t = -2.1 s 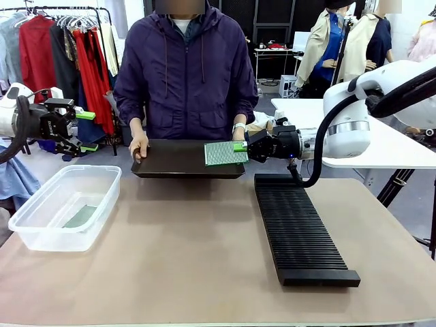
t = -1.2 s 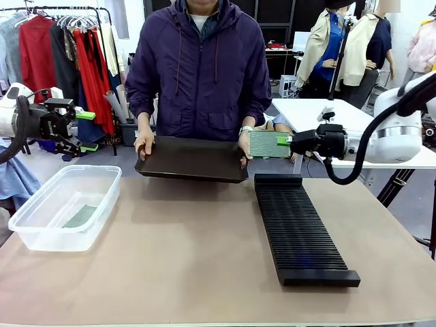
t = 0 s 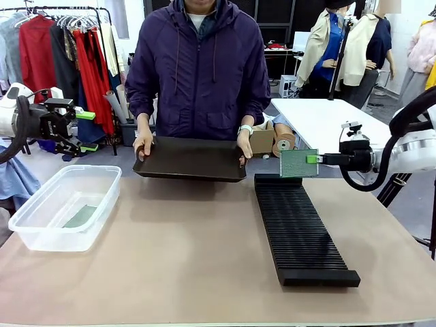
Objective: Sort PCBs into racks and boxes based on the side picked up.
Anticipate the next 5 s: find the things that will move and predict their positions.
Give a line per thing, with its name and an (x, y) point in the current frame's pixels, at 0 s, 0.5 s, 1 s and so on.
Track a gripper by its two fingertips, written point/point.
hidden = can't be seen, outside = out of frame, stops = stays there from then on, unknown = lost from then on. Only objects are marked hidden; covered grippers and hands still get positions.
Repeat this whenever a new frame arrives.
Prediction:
green circuit board: (299, 163) (294, 170) (290, 177) (290, 187) (292, 192) stops
robot's right gripper: (306, 160)/(307, 160) (305, 165)/(305, 165) (297, 174)/(298, 175) (297, 184)/(298, 184) (298, 189)/(299, 190) stops

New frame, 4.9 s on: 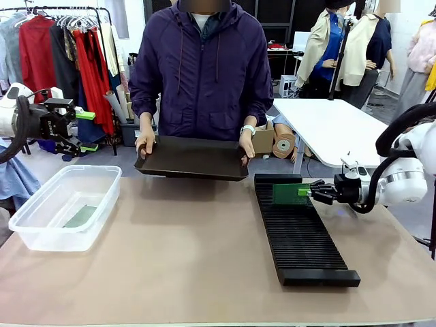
robot's right gripper: (298, 192)/(298, 192) (298, 192)/(298, 192) (298, 193)/(298, 193) (299, 189)/(301, 196) (301, 186)/(305, 197) (301, 187)/(305, 198) (301, 187)/(305, 198) (301, 187)/(305, 198) (301, 187)/(305, 198) (302, 171)/(308, 183) (307, 156)/(316, 161)

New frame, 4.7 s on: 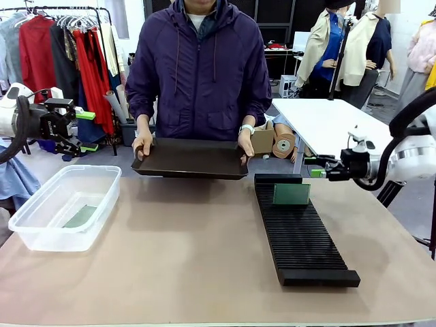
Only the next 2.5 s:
robot's right gripper: (304, 163)/(310, 173) (310, 156)/(321, 155) (316, 143)/(330, 130) (324, 136)/(337, 114) (327, 133)/(340, 108) (327, 134)/(339, 109)

